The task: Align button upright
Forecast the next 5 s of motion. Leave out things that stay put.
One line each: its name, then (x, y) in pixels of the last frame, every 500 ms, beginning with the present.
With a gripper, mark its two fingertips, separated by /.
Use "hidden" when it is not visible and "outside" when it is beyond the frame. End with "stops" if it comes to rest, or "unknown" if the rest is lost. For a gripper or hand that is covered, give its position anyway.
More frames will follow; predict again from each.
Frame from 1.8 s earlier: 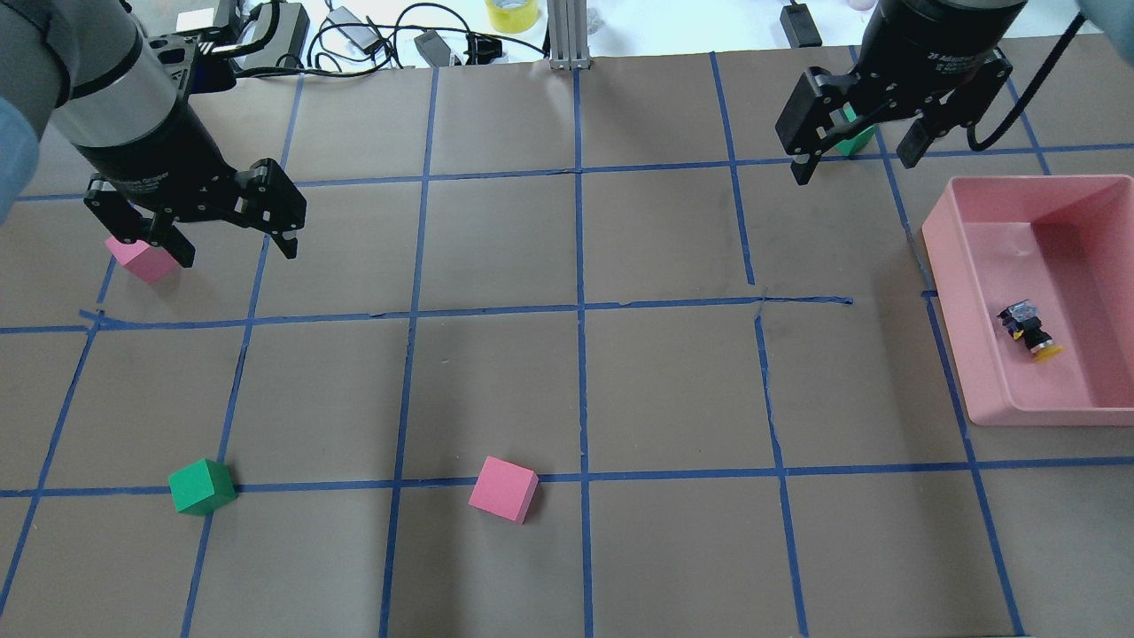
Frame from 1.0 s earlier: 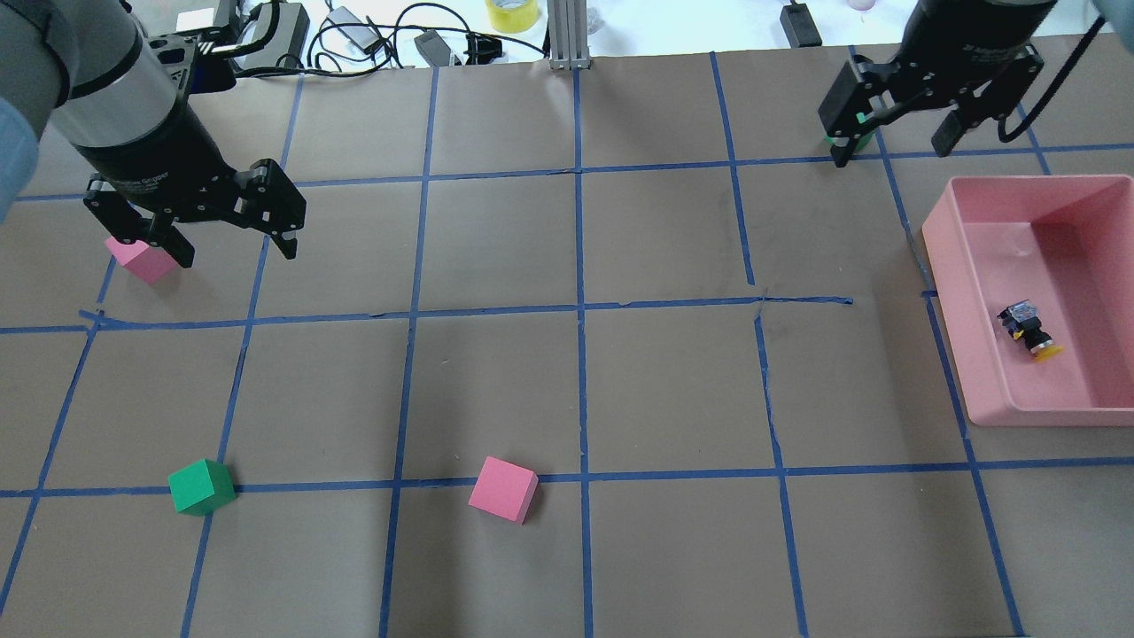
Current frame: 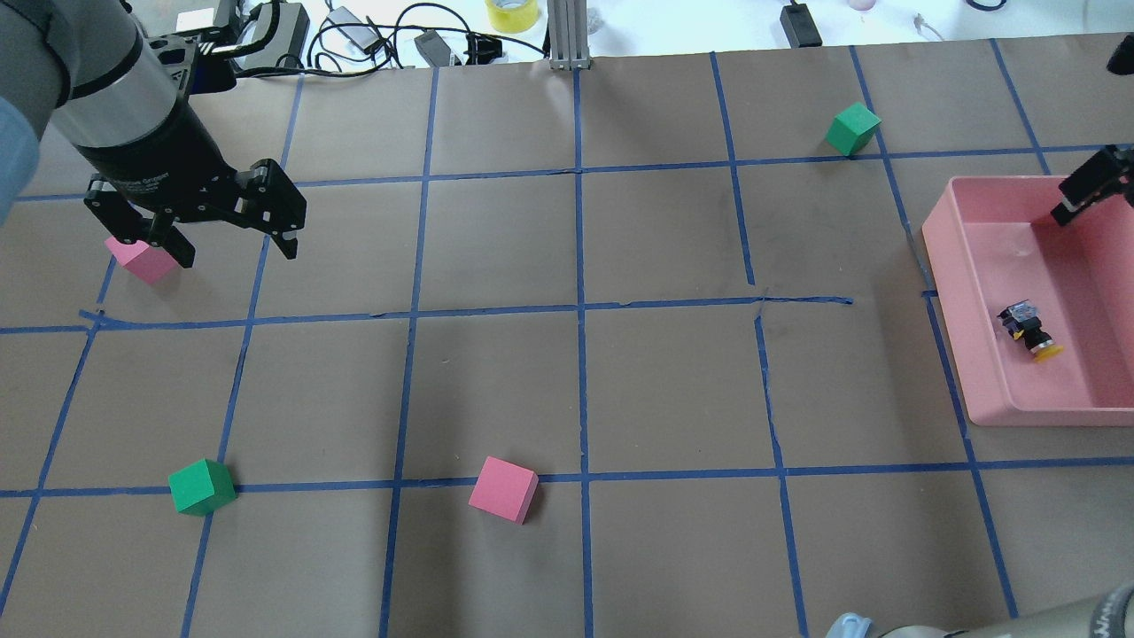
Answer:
robot's right gripper: (1061, 239)/(1125, 221) (1053, 289)/(1105, 260) (1060, 296)/(1110, 266) (1053, 298)/(1102, 268) (1040, 301)/(1091, 276) (1031, 312)/(1082, 287) (1028, 321)/(1079, 297) (1031, 318)/(1083, 293) (1024, 321)/(1076, 297) (1024, 322)/(1076, 298) (1034, 309)/(1088, 284)

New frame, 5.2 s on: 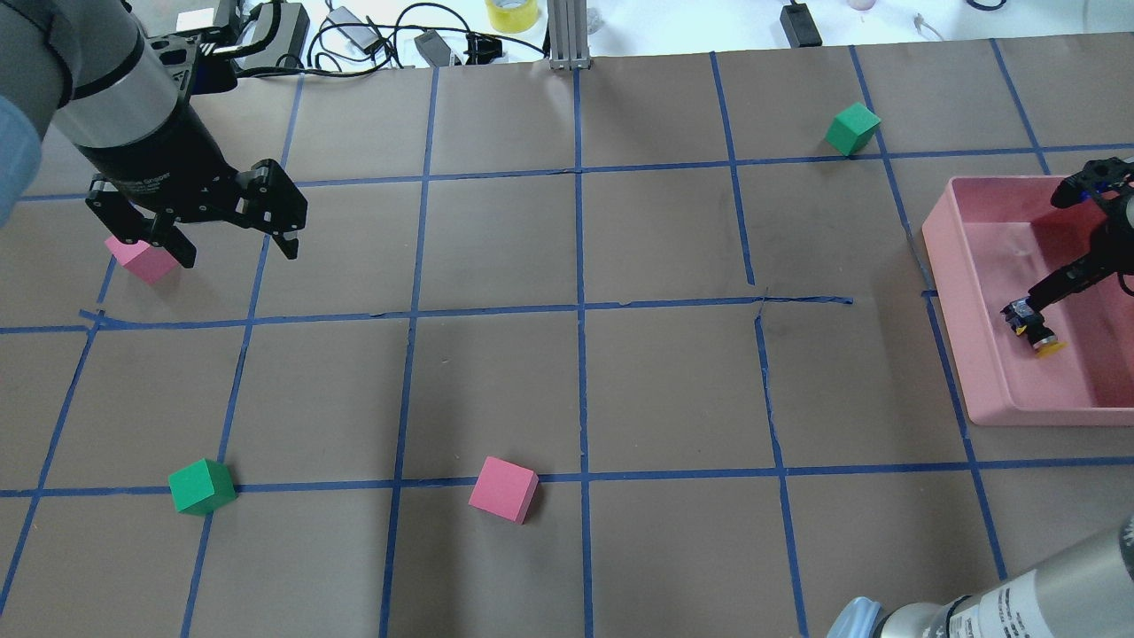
yellow-capped black push button: (1033, 328) (1033, 328) (1033, 328) (1033, 328) (1033, 328) (1033, 328) (1033, 328) (1033, 328) (1042, 319) (1096, 270) (1048, 189)
robot's right gripper: (1036, 304)/(1091, 278) (1037, 303)/(1092, 277) (1033, 303)/(1088, 278) (1020, 314)/(1073, 289) (1011, 325)/(1062, 301) (1009, 329)/(1060, 305) (1004, 337)/(1054, 314) (1002, 333)/(1048, 311) (1014, 324)/(1036, 314) (1063, 271)/(1086, 259) (1015, 180)/(1040, 168)

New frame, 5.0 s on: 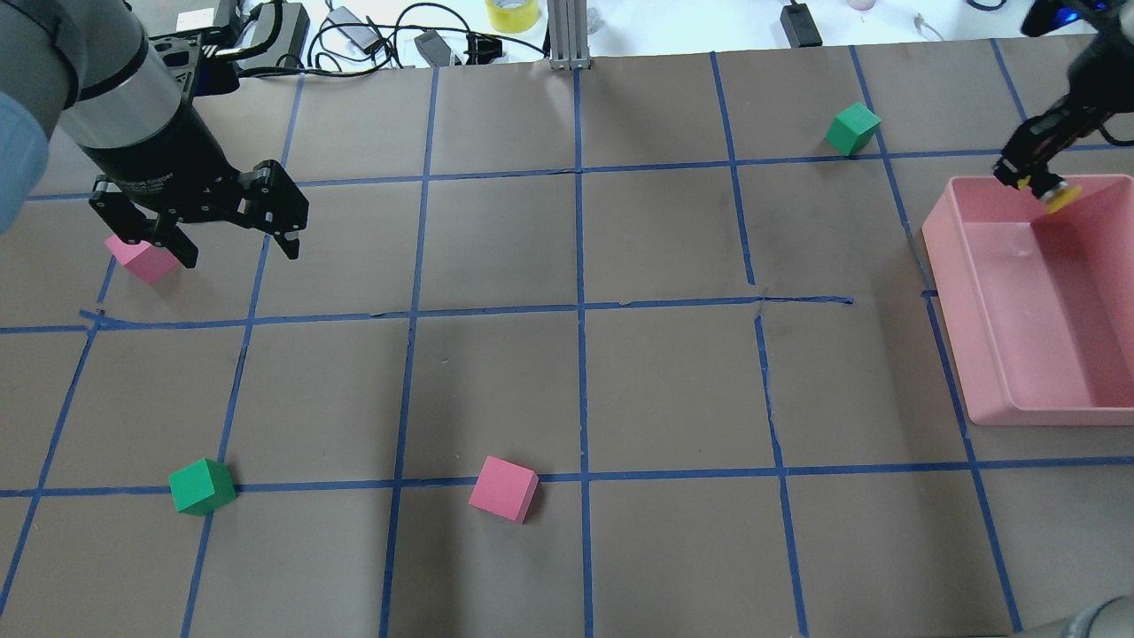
yellow-capped black push button: (1044, 184) (841, 186) (655, 231) (589, 280) (571, 302) (572, 315) stops
robot's left gripper: (196, 260)/(291, 252) (196, 260)/(291, 252) (196, 260)/(291, 252) (193, 258)/(288, 249) (195, 258)/(290, 249) (196, 251)/(290, 242) (193, 257)/(288, 248) (195, 265)/(290, 256) (230, 285)/(319, 276) (370, 275)/(445, 269) (459, 290)/(528, 284)
robot's right gripper: (1005, 178)/(1030, 166) (808, 172)/(838, 166) (633, 220)/(663, 219) (570, 269)/(598, 269) (557, 287)/(584, 286) (559, 302)/(585, 301) (552, 302)/(592, 301) (566, 257)/(631, 253) (705, 191)/(782, 187) (794, 145)/(894, 141) (786, 161)/(889, 154)

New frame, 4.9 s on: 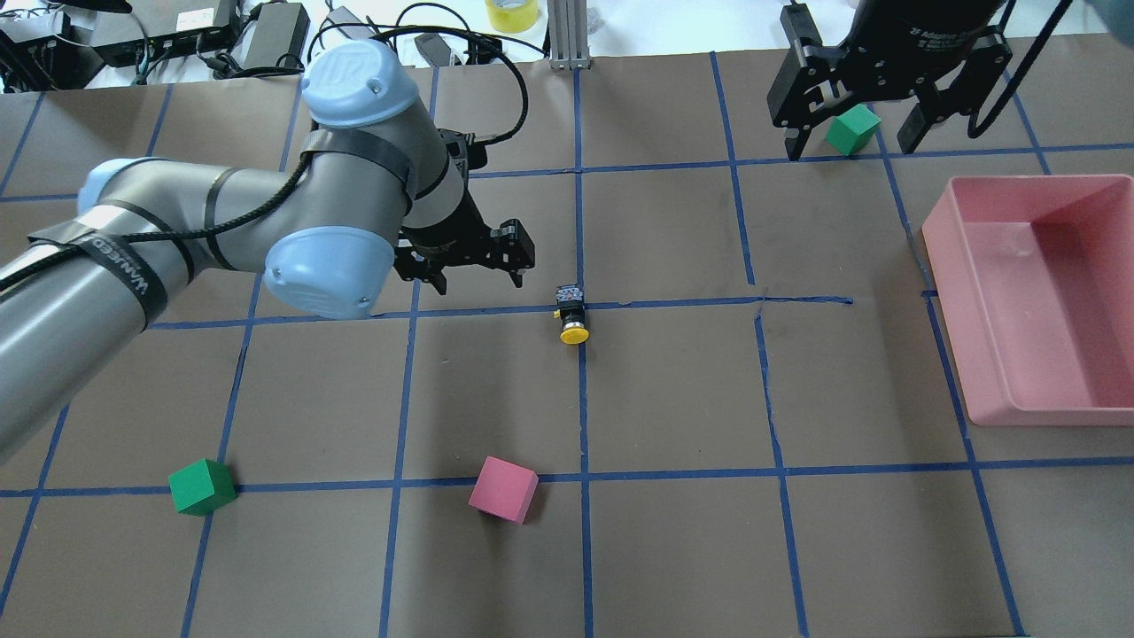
robot's left gripper: (442, 288)/(512, 281) (497, 308)/(562, 306) (519, 325)/(581, 325) (536, 331)/(596, 330) (554, 333)/(588, 332) (559, 336)/(581, 332) (581, 348)/(600, 335) (599, 331)/(611, 311) (597, 326)/(604, 305) stops
robot's right gripper: (794, 153)/(898, 147) (764, 186)/(862, 178) (765, 196)/(860, 189) (767, 197)/(862, 190) (767, 201)/(861, 194) (765, 200)/(858, 193) (764, 200)/(857, 192) (764, 203)/(857, 195) (762, 208)/(855, 201) stops

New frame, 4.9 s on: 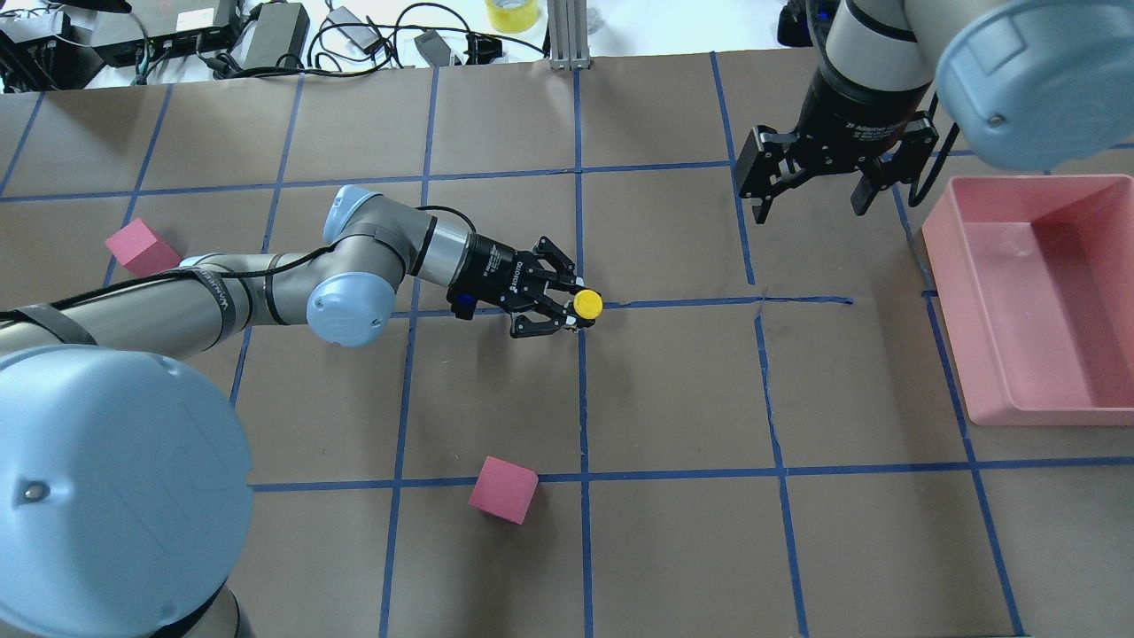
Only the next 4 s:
robot's left gripper: (593, 322)/(597, 301) (594, 327)/(598, 307) (592, 328)/(596, 306) (572, 330)/(582, 278) (548, 284)/(557, 225) (493, 234)/(506, 171) (399, 210)/(439, 151) (251, 199)/(328, 172) (191, 198)/(283, 182)

